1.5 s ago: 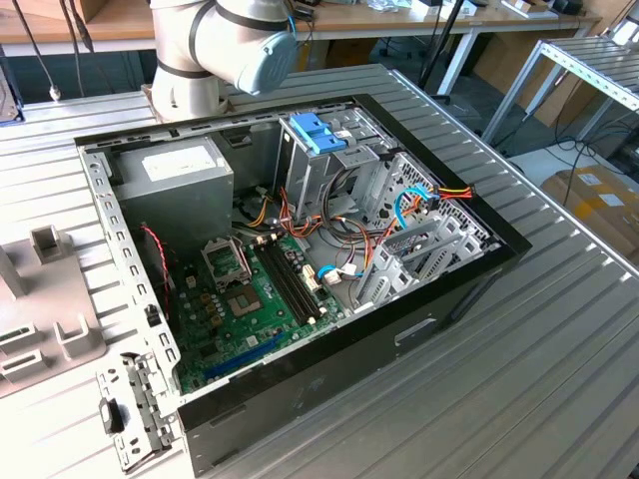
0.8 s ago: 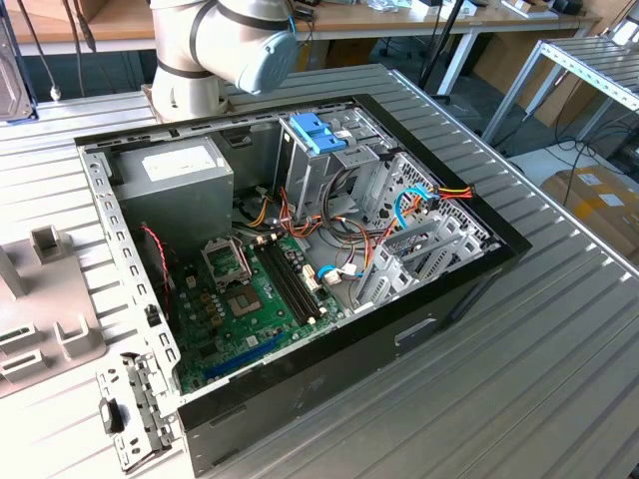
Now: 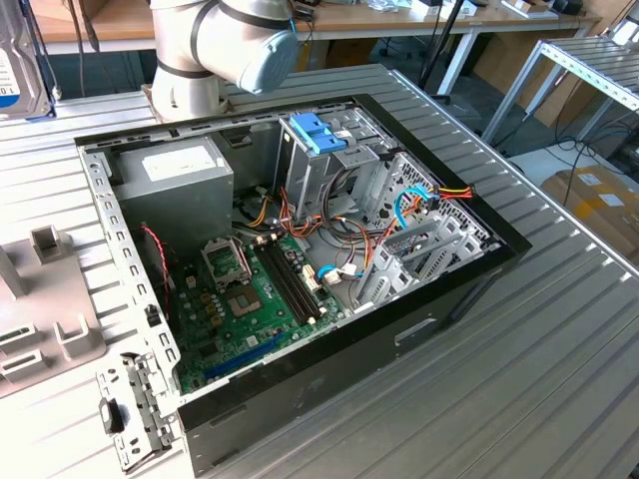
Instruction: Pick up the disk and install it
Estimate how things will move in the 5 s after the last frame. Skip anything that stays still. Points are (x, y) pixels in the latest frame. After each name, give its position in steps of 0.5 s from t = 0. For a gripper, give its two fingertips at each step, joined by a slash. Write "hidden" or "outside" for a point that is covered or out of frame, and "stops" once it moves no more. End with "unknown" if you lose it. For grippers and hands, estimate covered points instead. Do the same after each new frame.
hard disk in blue caddy: (0, 54) (6, 52) (12, 51) (19, 49) (25, 48) (35, 47) (46, 46) (56, 45) (67, 43) (77, 42) (88, 40)
gripper: outside outside outside outside outside outside outside/(6, 23) (12, 5)/(19, 22) (28, 5)/(35, 21) (40, 4)/(47, 20) (56, 3)/(64, 19)

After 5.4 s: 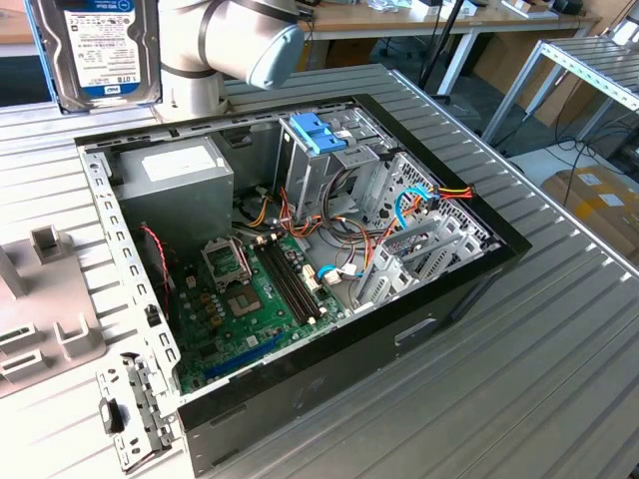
hard disk in blue caddy: (97, 40) (109, 39) (120, 38) (130, 37) (140, 36) (150, 35) (159, 34) (166, 34) (175, 33) (182, 32) (185, 33)
gripper: (66, 3)/(74, 19) (79, 2)/(88, 18) (92, 2)/(101, 17) (102, 1)/(111, 16) (112, 1)/(121, 16) (122, 1)/(131, 15) (132, 0)/(141, 15) outside/(149, 14) outside/(157, 14) (156, 0)/(166, 14) (160, 2)/(170, 16)

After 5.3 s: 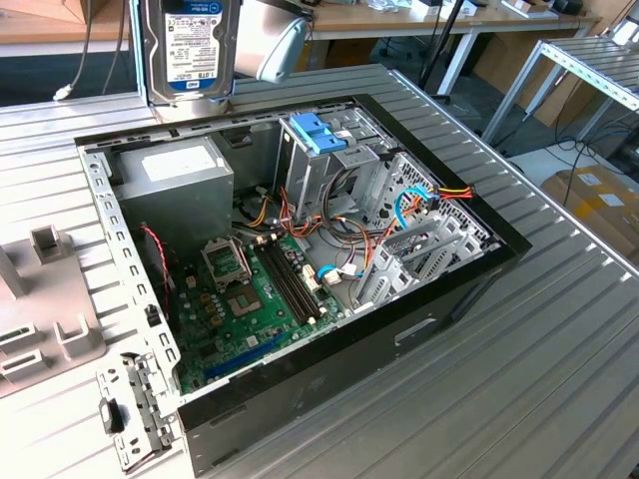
hard disk in blue caddy: (187, 34) (191, 37) (194, 39) (197, 42) (202, 46) (211, 54) (220, 60) (225, 62) (228, 65) (231, 67) (235, 70)
gripper: (162, 3)/(172, 17) (165, 5)/(176, 19) (169, 8)/(179, 22) (172, 11)/(182, 26) (175, 14)/(186, 28) (189, 25)/(200, 40) (194, 29)/(205, 44) (198, 32)/(209, 48) (201, 35)/(213, 50) (204, 38)/(216, 53) (207, 40)/(219, 56)

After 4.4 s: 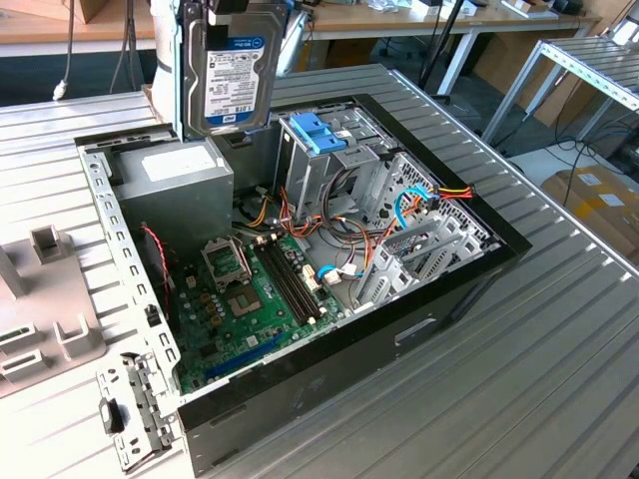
hard disk in blue caddy: (231, 67) (234, 70) (237, 72) (241, 75) (244, 79) (247, 82) (251, 86) (255, 90) (259, 95) (262, 99) (266, 103)
gripper: (204, 37)/(216, 53) (207, 40)/(219, 56) (210, 43)/(222, 59) (213, 46)/(225, 62) (216, 49)/(229, 65) (220, 52)/(232, 69) (224, 57)/(237, 73) (229, 61)/(242, 79) (234, 66)/(247, 83) (238, 70)/(251, 88) (242, 75)/(256, 93)

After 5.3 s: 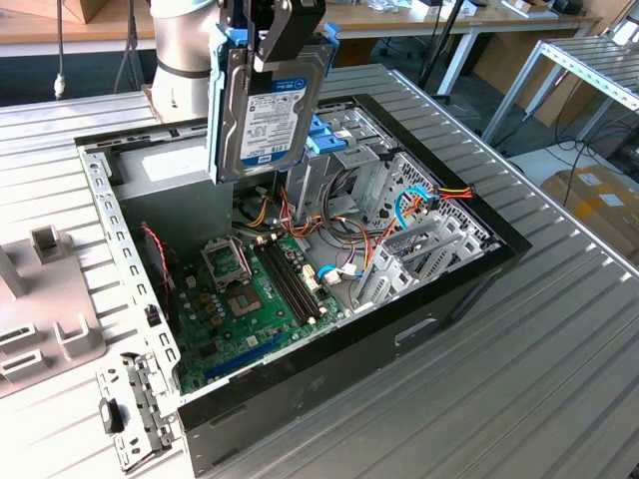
hard disk in blue caddy: (269, 106) (273, 110) (277, 114) (281, 118) (285, 123) (288, 126) (292, 131) (296, 136) (301, 141) (305, 146) (310, 152)
gripper: (245, 78)/(259, 96) (248, 82)/(262, 100) (252, 86)/(267, 105) (256, 91)/(271, 109) (261, 95)/(275, 114) (264, 99)/(279, 119) (269, 104)/(284, 124) (273, 108)/(288, 128) (277, 113)/(293, 133) (281, 117)/(297, 138) (287, 123)/(303, 144)

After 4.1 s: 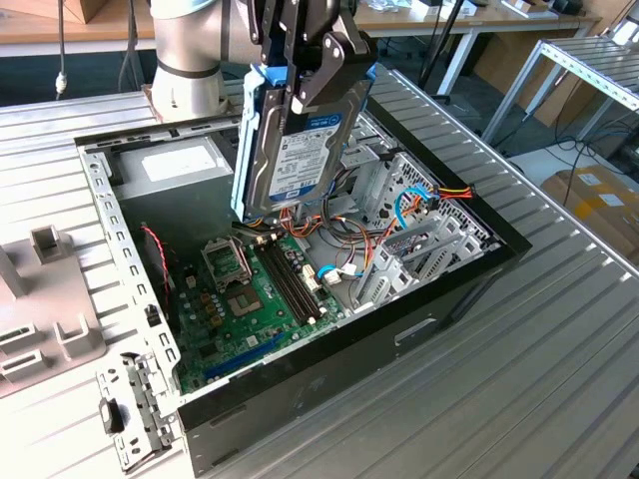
hard disk in blue caddy: (302, 142) (306, 147) (311, 153) (316, 158) (321, 164) (326, 171) (333, 177) (338, 182) (342, 187) (349, 193) (355, 200)
gripper: (278, 114)/(294, 134) (283, 119)/(299, 139) (287, 124)/(304, 145) (292, 129)/(309, 150) (298, 135)/(315, 157) (305, 142)/(322, 165) (310, 148)/(328, 170) (317, 154)/(335, 178) (321, 159)/(340, 182) (327, 164)/(345, 187) (334, 171)/(353, 195)

